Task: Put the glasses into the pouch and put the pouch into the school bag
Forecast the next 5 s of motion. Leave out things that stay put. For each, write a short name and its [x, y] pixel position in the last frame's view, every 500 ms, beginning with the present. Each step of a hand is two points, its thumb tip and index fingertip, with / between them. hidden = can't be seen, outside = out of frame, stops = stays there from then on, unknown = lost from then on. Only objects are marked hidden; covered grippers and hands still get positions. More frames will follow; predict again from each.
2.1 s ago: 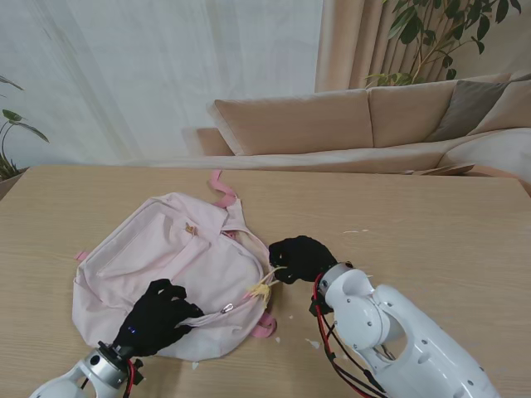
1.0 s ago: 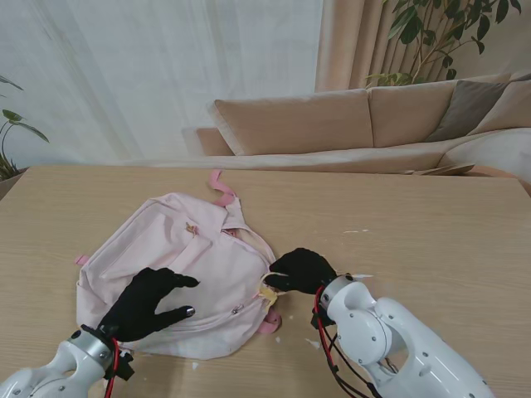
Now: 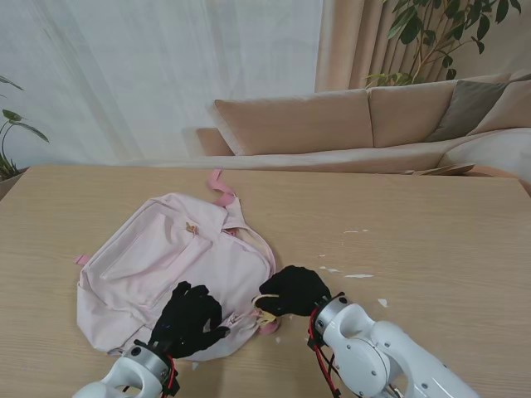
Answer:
pink school backpack: [175, 279] [175, 279] [175, 280] [172, 282] [169, 283] [169, 283] [174, 283] [197, 281] stops
left robot hand: [228, 331]/[217, 322] [220, 332]/[227, 320] [218, 338]/[227, 328] [206, 345]/[216, 338] [189, 334]/[193, 321] [175, 311]/[169, 287] [181, 315]/[195, 280] [188, 313]/[220, 283] [200, 295]/[214, 269] [236, 339]/[242, 298] [239, 336]/[243, 315]
right robot hand: [256, 303]/[261, 290] [265, 287]/[271, 275] [279, 269]/[285, 259] [289, 249]/[296, 240] [288, 247]/[296, 239] [284, 252]/[291, 243] [283, 254]/[290, 244] [280, 266]/[286, 255] [274, 276]/[279, 264] [273, 275]/[279, 263] [278, 271]/[283, 259]

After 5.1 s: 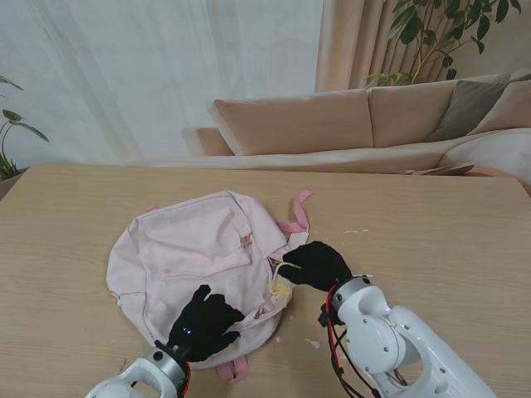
pink school backpack: [200, 278] [195, 279] [192, 279] [192, 279] [191, 281] [191, 287] stops
left robot hand: [239, 334]/[243, 318] [211, 329]/[214, 313] [196, 326]/[199, 305] [235, 329]/[235, 296] [236, 325]/[240, 311] [224, 333]/[230, 319] [204, 333]/[211, 319] [206, 339]/[212, 315] [224, 346]/[229, 309] [234, 331]/[238, 305] [245, 316]/[248, 300]
right robot hand: [279, 270]/[284, 258] [287, 263]/[293, 252] [292, 260]/[298, 250] [281, 272]/[286, 262] [280, 272]/[285, 261] [287, 262]/[292, 252] [289, 256]/[294, 246] [296, 252]/[302, 242] stops

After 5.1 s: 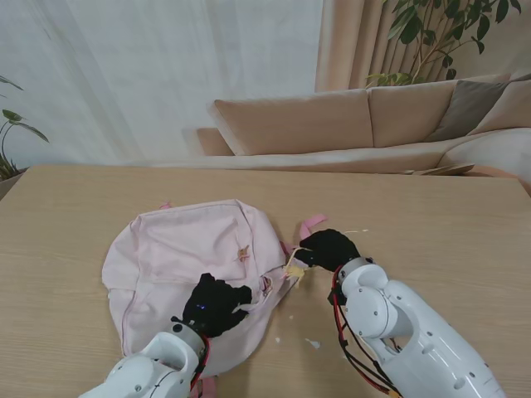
left robot hand: [247, 313]/[250, 299] [230, 333]/[235, 320] [220, 340]/[226, 326] [222, 335]/[232, 313] [223, 323]/[233, 291] [220, 306]/[226, 266] [213, 290]/[215, 250] [201, 278]/[202, 239] [199, 279]/[198, 241] [202, 280]/[202, 243] [205, 281]/[205, 243]
right robot hand: [295, 254]/[300, 244] [292, 248]/[297, 238] [290, 240]/[296, 230] [296, 247]/[294, 226] [296, 249]/[289, 224] [289, 239]/[283, 219] [278, 244]/[272, 220] [261, 261]/[255, 231] [249, 279]/[243, 244] stops

